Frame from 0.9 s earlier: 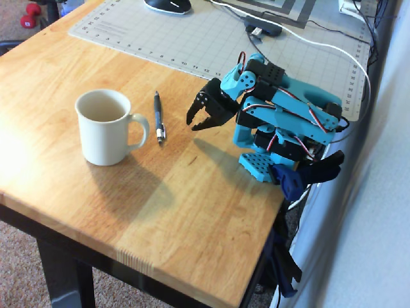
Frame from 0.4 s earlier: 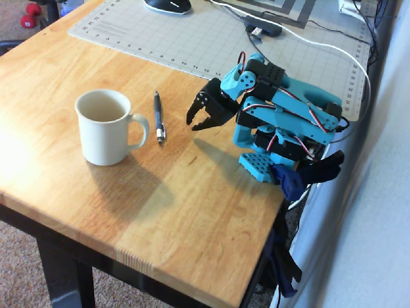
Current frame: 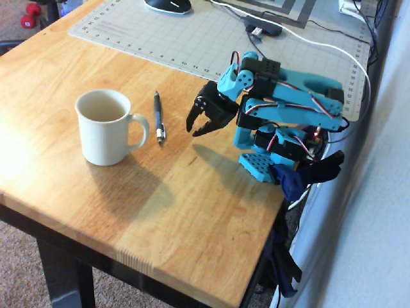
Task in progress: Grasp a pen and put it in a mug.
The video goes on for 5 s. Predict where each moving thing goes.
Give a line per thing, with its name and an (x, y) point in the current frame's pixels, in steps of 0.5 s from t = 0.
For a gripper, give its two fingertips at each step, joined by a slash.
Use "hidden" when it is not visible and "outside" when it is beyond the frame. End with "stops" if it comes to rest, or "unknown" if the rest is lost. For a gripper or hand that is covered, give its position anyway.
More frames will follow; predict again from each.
blue pen: (159, 118) (159, 118) (159, 118) (159, 118) (159, 118) (155, 113) (137, 86) (114, 66) (94, 58) (96, 85) (96, 102)
black robot gripper: (188, 132)/(193, 135) (182, 118)/(189, 121) (161, 101)/(180, 106) (149, 116)/(169, 119) (148, 118)/(165, 123) (149, 113)/(161, 117) (134, 84)/(141, 89) (113, 62)/(115, 68) (94, 53)/(91, 61) (97, 80)/(94, 90) (104, 94)/(103, 105)

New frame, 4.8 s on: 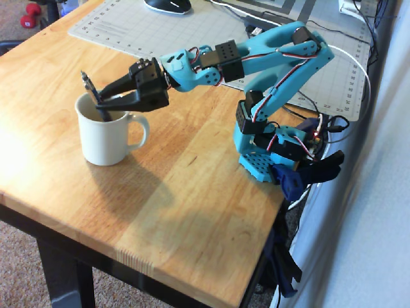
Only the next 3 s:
blue pen: (97, 101) (95, 104) (92, 107) stops
black robot gripper: (99, 97)/(96, 107) (111, 90)/(113, 103) (124, 84)/(130, 100) (150, 90)/(157, 103) (172, 105)/(179, 112) (185, 117)/(192, 123) (186, 123)/(193, 128)

